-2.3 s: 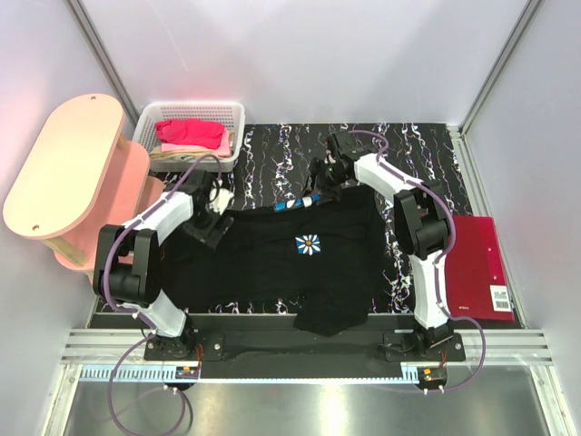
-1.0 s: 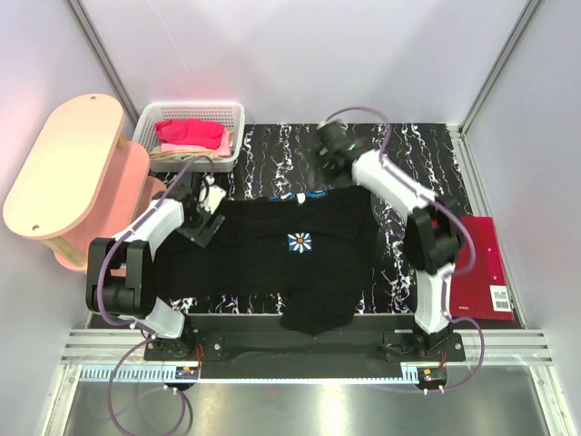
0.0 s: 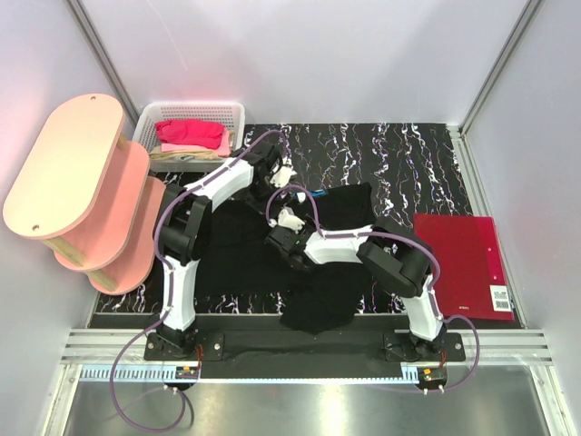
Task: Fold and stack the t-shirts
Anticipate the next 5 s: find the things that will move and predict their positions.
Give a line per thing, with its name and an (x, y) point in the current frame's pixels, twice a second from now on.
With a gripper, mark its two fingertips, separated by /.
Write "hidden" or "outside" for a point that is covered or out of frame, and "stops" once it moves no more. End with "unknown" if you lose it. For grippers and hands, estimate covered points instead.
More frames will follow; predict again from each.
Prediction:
black t-shirt with daisy print: (272, 253) (276, 253) (278, 253) (278, 253) (280, 252) (302, 250) (312, 246) stops
left gripper: (265, 213)/(281, 198) (266, 232)/(284, 211) (263, 236)/(284, 214) (252, 229)/(273, 204) (218, 240)/(237, 209) (209, 242)/(229, 211) (213, 265)/(239, 238) (203, 296)/(234, 272) (206, 297)/(237, 276) (208, 294)/(240, 274) (209, 291)/(239, 272)
right gripper: (292, 265)/(305, 270) (299, 246)/(311, 252) (305, 246)/(318, 253) (317, 227)/(340, 224) (310, 210)/(331, 219) (344, 201)/(359, 216) (357, 190)/(375, 205) (354, 273)/(385, 281) (351, 314)/(382, 319) (344, 325)/(376, 327) (352, 325)/(364, 327)

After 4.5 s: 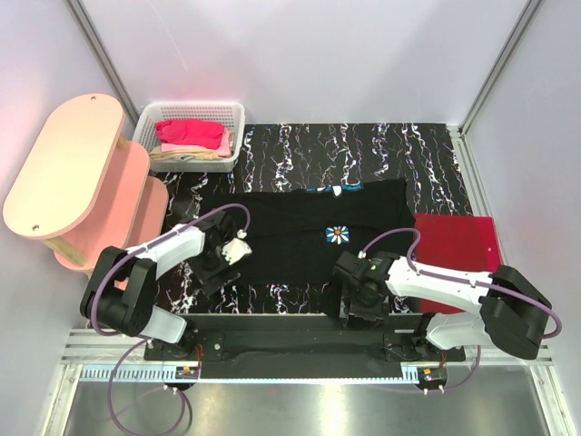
black t-shirt with daisy print: (313, 245) (313, 245) (313, 243) (311, 243) (309, 245) (308, 241) (306, 234) (304, 230) (302, 227) stops
left gripper: (208, 294)/(240, 274) (209, 291)/(239, 272) (207, 278)/(217, 272) (202, 273)/(208, 269) (197, 273)/(203, 269) (198, 260)/(205, 256) (203, 239)/(209, 235) (207, 221)/(214, 218) (211, 217)/(222, 210) (216, 219)/(246, 199) (232, 233)/(261, 215)
right gripper: (344, 325)/(376, 327) (352, 325)/(363, 327) (354, 318)/(363, 319) (363, 303)/(373, 304) (373, 302)/(383, 304) (374, 276)/(384, 277) (373, 238)/(383, 240) (369, 221)/(378, 222) (364, 208)/(376, 211) (349, 179)/(375, 187) (359, 206)/(383, 216)

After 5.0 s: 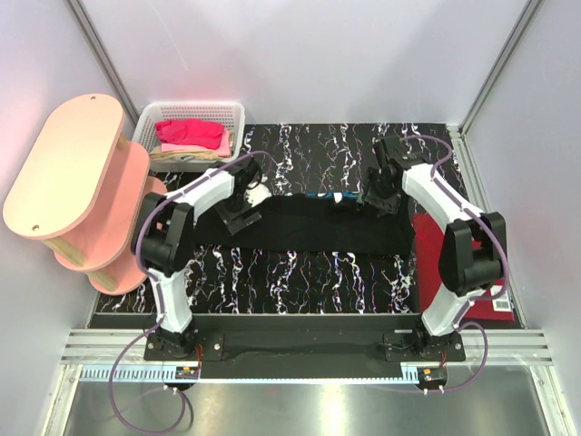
black t-shirt with daisy print: (303, 223) (302, 223) (301, 223) (298, 224) (294, 227) (297, 223) (303, 218) (322, 212) (331, 210) stops
left gripper: (232, 233)/(261, 215) (233, 234)/(261, 216) (232, 238)/(259, 219) (228, 242)/(255, 222) (224, 244)/(250, 224) (229, 258)/(257, 238) (245, 271)/(274, 253) (274, 271)/(305, 251) (268, 265)/(295, 241) (222, 254)/(242, 230) (193, 247)/(209, 224)
right gripper: (360, 205)/(383, 216) (351, 218)/(368, 223) (355, 197)/(364, 200) (353, 181)/(380, 188) (359, 231)/(382, 240) (363, 209)/(385, 217) (369, 187)/(390, 195) (386, 168)/(405, 179) (377, 171)/(398, 181) (335, 197)/(362, 201) (291, 227)/(322, 224)

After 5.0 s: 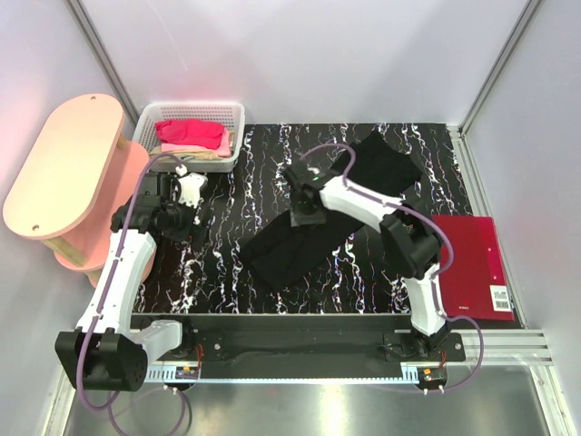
black t-shirt with daisy print: (331, 210) (331, 210) (335, 210) (347, 209) (350, 209) (350, 209) (350, 209) (349, 210) (343, 219) stops
left gripper: (192, 247)/(209, 223) (194, 251)/(209, 227) (193, 251)/(208, 228) (186, 249)/(199, 226) stops
right gripper: (292, 225)/(324, 223) (276, 243)/(305, 238) (284, 243)/(314, 239) (280, 258)/(312, 247) (273, 300)/(296, 285) (275, 305)/(292, 293) (275, 300)/(289, 292) (281, 296)/(291, 291) (272, 294)/(282, 289) (293, 269)/(308, 263) (314, 244)/(335, 238)

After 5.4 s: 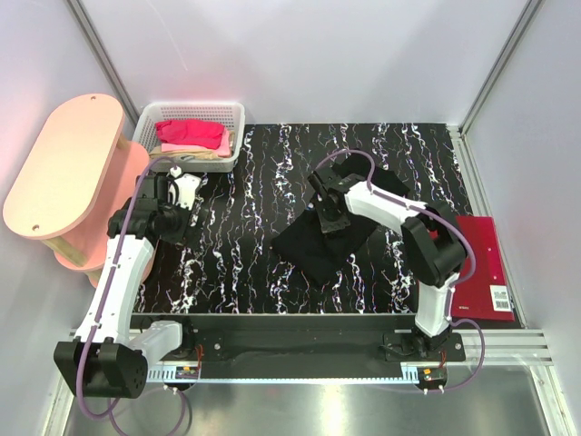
black t-shirt with daisy print: (340, 217) (340, 217) (340, 217) (340, 217) (340, 217) (340, 217) (340, 217) (340, 217) (340, 217) (344, 213) (318, 232)
left gripper: (184, 247)/(197, 225) (185, 248)/(198, 226) (186, 249)/(200, 227) (187, 252)/(201, 230) (188, 254)/(201, 232) (185, 257)/(198, 236) (184, 259)/(197, 238) stops
right gripper: (323, 232)/(348, 225) (315, 227)/(343, 224) (305, 226)/(337, 226) (307, 236)/(329, 243) (304, 225)/(336, 229) (306, 254)/(329, 261) (292, 228)/(322, 228) (268, 294)/(287, 289) (259, 296)/(277, 291) (268, 284)/(279, 281) (240, 290)/(249, 289)

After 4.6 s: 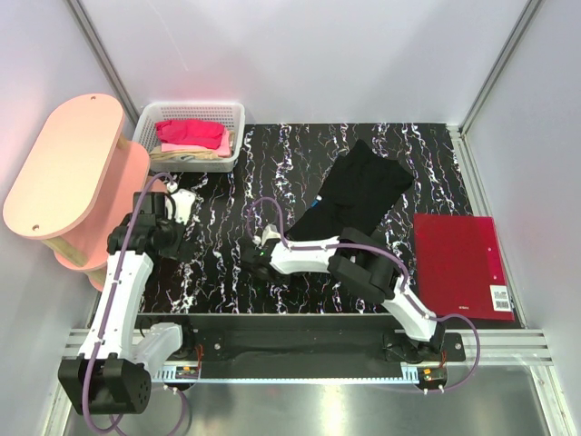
black t-shirt with daisy print: (345, 212) (313, 236) (290, 245) (292, 246) (297, 241) (304, 235) stops
left gripper: (184, 263)/(196, 241) (183, 260)/(194, 239) (186, 258)/(198, 236) (193, 254)/(209, 229) (219, 250)/(236, 224) (254, 243)/(277, 221) (281, 243)/(307, 223) (290, 247)/(316, 227) stops
right gripper: (271, 282)/(280, 279) (234, 291)/(243, 291) (267, 271)/(278, 266) (294, 244)/(311, 238) (312, 229)/(334, 223) (323, 220)/(348, 216) (337, 206)/(365, 210) (338, 226)/(357, 247) (336, 214)/(351, 238) (344, 217)/(358, 237) (340, 203)/(356, 223)

